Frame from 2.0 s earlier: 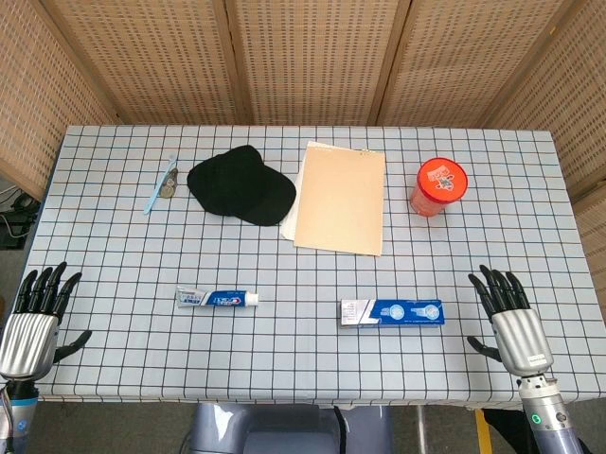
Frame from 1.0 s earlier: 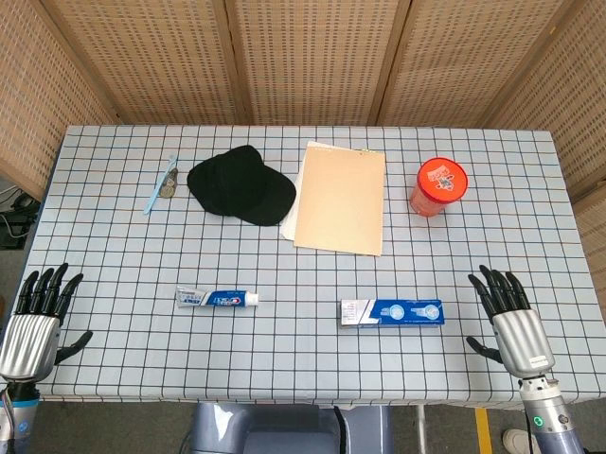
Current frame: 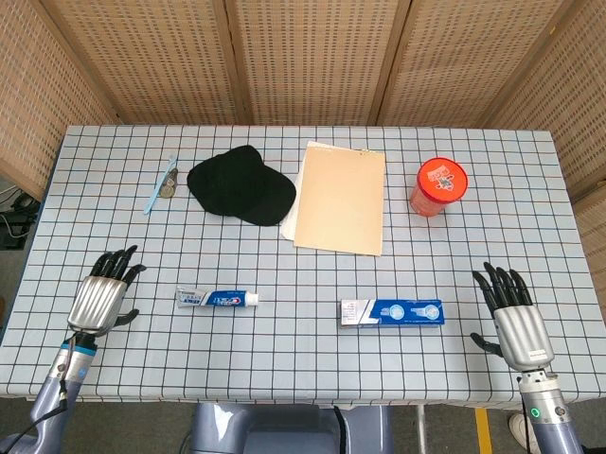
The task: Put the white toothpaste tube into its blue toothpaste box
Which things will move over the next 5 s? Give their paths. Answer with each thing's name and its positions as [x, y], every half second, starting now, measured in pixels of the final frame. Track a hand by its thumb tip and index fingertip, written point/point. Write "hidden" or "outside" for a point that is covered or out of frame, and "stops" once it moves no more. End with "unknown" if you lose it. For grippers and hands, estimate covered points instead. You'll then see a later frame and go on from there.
white and blue toothpaste tube: [217, 298] [217, 298] [217, 298] [217, 298] [217, 296] [212, 280] [183, 261] [164, 258] [155, 257] [152, 258] [166, 257]
blue toothpaste box: [392, 313] [392, 313] [392, 313] [392, 313] [392, 313] [392, 313] [392, 313] [392, 313] [392, 313] [390, 316] [382, 303]
left robot hand: [137, 311]/[145, 268] [176, 308]/[186, 270] [198, 311]/[206, 278] [205, 312]/[214, 281] [205, 305]/[212, 282] [197, 292]/[204, 270] [169, 270]/[174, 250] [151, 269]/[154, 248] [144, 268]/[148, 248] [141, 269]/[145, 248] [154, 267]/[159, 246]
right robot hand: [472, 335]/[473, 272] [475, 332]/[480, 269] [475, 331]/[482, 268] [478, 330]/[486, 267] [478, 330]/[487, 267] [474, 332]/[481, 268] [448, 334]/[443, 277] [411, 335]/[401, 281] [401, 332]/[392, 283] [398, 330]/[395, 299] [386, 320]/[386, 287]

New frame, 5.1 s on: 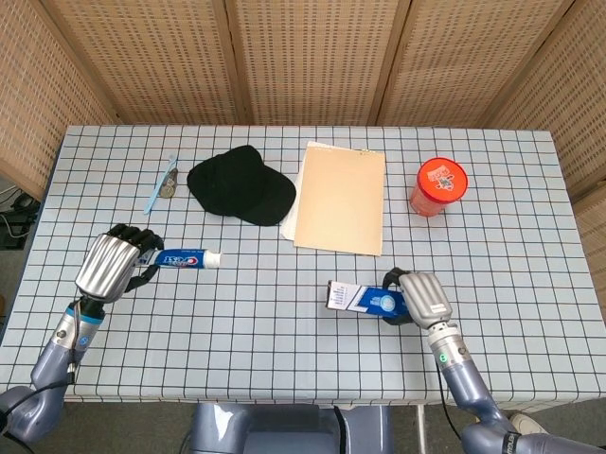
white and blue toothpaste tube: [168, 257] [186, 236] [209, 218] [236, 220] [257, 225] [281, 229] [309, 222] hidden hidden hidden hidden
blue toothpaste box: [381, 302] [370, 274] [360, 253] [361, 252] [355, 255] [352, 253] [362, 244] [372, 238] [380, 234] [392, 248] [402, 278]
left robot hand: [156, 267]/[161, 246] [172, 244]/[179, 222] [192, 224]/[204, 201] [220, 224]/[233, 202] [242, 229]/[256, 208] [268, 232]/[283, 211] [308, 232]/[330, 186] [322, 218]/[349, 163] [298, 207]/[318, 152] [245, 227]/[257, 174] [177, 271]/[188, 225]
right robot hand: [384, 319]/[385, 286] [375, 291]/[377, 257] [367, 271]/[369, 237] [367, 270]/[369, 236] [361, 274]/[364, 239] [356, 271]/[360, 237] [363, 260]/[369, 227] [374, 257]/[382, 223] [383, 255]/[392, 221] [395, 268]/[402, 229] [407, 293]/[409, 248]

